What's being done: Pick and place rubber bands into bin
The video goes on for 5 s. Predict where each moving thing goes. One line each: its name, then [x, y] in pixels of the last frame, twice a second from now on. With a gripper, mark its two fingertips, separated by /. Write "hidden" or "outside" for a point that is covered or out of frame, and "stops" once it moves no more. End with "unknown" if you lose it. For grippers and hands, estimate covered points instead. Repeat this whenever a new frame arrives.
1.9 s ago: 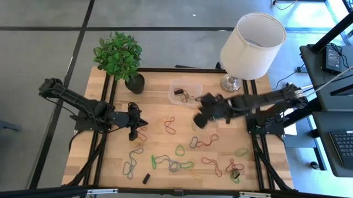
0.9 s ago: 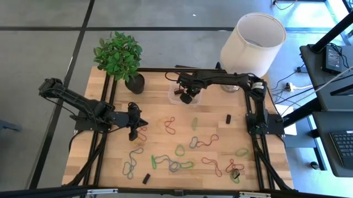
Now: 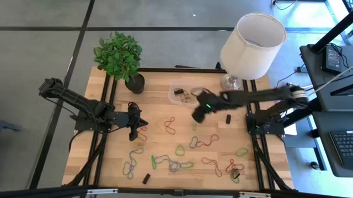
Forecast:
robot's left gripper: [148, 124]/[148, 124] [150, 124]/[150, 124] [146, 133]/[146, 133] [135, 145]/[136, 147] [133, 148]/[135, 150] [134, 154]/[135, 155] [136, 149]/[136, 149] [130, 152]/[132, 155] [135, 156]/[135, 156] [153, 145]/[153, 145] [182, 104]/[182, 104]
robot's right gripper: [196, 111]/[196, 111] [212, 136]/[212, 136] [217, 141]/[217, 141] [222, 145]/[222, 145] [222, 147]/[222, 147] [222, 148]/[222, 147] [222, 147]/[222, 147] [222, 148]/[222, 147] [222, 148]/[222, 148] [220, 149]/[220, 149] [217, 144]/[217, 144]

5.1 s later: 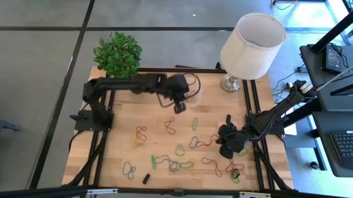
robot's left gripper: [186, 99]/[186, 99] [182, 93]/[182, 93] [180, 92]/[179, 95] [178, 88]/[179, 88] [170, 114]/[170, 114] [162, 126]/[162, 126] [152, 119]/[152, 119] [153, 119]/[153, 119] [153, 117]/[153, 118] [152, 111]/[152, 111] [151, 113]/[151, 113]
robot's right gripper: [216, 143]/[216, 142] [211, 133]/[211, 132] [210, 127]/[210, 127] [210, 127]/[210, 127] [209, 128]/[210, 128] [209, 133]/[209, 133] [209, 139]/[209, 137] [208, 148]/[208, 144] [212, 145]/[212, 145] [205, 122]/[205, 122] [188, 88]/[188, 88]

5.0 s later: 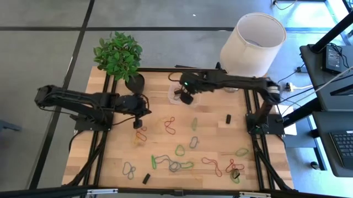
robot's left gripper: [151, 113]/[151, 113] [151, 118]/[151, 118] [150, 119]/[150, 119] [149, 122]/[149, 122] [138, 126]/[139, 127] [133, 136]/[137, 140] [131, 139]/[133, 141] [135, 144]/[135, 144] [153, 125]/[153, 125] [182, 97]/[182, 97] [184, 90]/[184, 91]
robot's right gripper: [188, 88]/[188, 88] [193, 90]/[194, 89] [198, 94]/[199, 92] [211, 115]/[211, 115] [219, 132]/[219, 131] [219, 135]/[219, 134] [218, 136]/[218, 136] [217, 136]/[217, 136] [216, 136]/[216, 135] [213, 134]/[213, 134] [211, 129]/[211, 129]

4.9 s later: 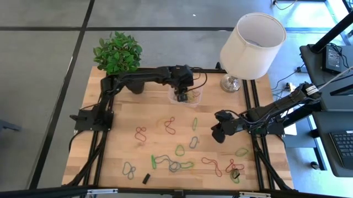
robot's left gripper: [187, 90]/[187, 90] [181, 85]/[182, 88] [180, 92]/[180, 92] [172, 116]/[172, 116] [162, 123]/[162, 123] [147, 123]/[147, 123] [146, 122]/[146, 122] [147, 120]/[147, 120] [148, 119]/[148, 119] [152, 123]/[152, 123] [152, 139]/[152, 139]
robot's right gripper: [211, 129]/[212, 129] [211, 126]/[211, 125] [211, 126]/[211, 125] [222, 119]/[222, 118] [227, 120]/[231, 120] [218, 115]/[218, 115] [190, 96]/[190, 96] [196, 96]/[197, 96] [194, 94]/[198, 93] [204, 109]/[207, 106] [220, 125]/[221, 124]

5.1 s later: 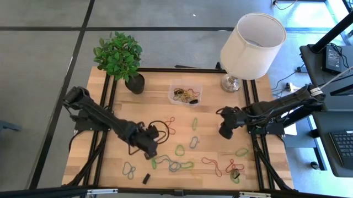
robot's left gripper: [152, 142]/[152, 142] [152, 153]/[152, 153] [153, 156]/[154, 156] [149, 153]/[153, 156] [147, 156]/[151, 158] [145, 158]/[150, 158] [148, 151]/[148, 151] [165, 113]/[165, 113] [185, 90]/[185, 90] [183, 96]/[183, 97] [183, 92]/[184, 95]
robot's right gripper: [221, 126]/[222, 125] [222, 126]/[223, 125] [222, 126]/[222, 126] [219, 127]/[219, 126] [217, 127]/[217, 127] [217, 127]/[217, 127] [217, 127]/[217, 127] [215, 124]/[215, 124] [212, 123]/[212, 122] stops

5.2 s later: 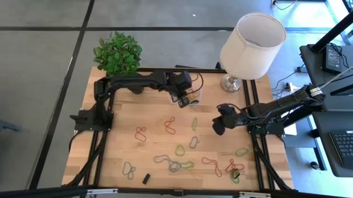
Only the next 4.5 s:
small gray-blue rubber band: [194, 142] [194, 142] [194, 142] [194, 142] [194, 142] hidden hidden hidden hidden [184, 96]
robot's left gripper: [185, 94]/[185, 95] [176, 125]/[176, 125] [164, 136]/[164, 136] [149, 130]/[149, 130] [148, 126]/[148, 126] [149, 123]/[149, 123] [156, 118]/[156, 118] [160, 116]/[160, 116] [160, 116]/[160, 116] [159, 121]/[159, 121]
robot's right gripper: [213, 121]/[213, 120] [212, 122]/[212, 121] [204, 130]/[205, 130] [198, 135]/[199, 134] [195, 138]/[198, 137] [198, 129]/[198, 129] [197, 97]/[197, 97] [195, 85]/[195, 85] [195, 86]/[196, 85] [195, 90]/[196, 89]

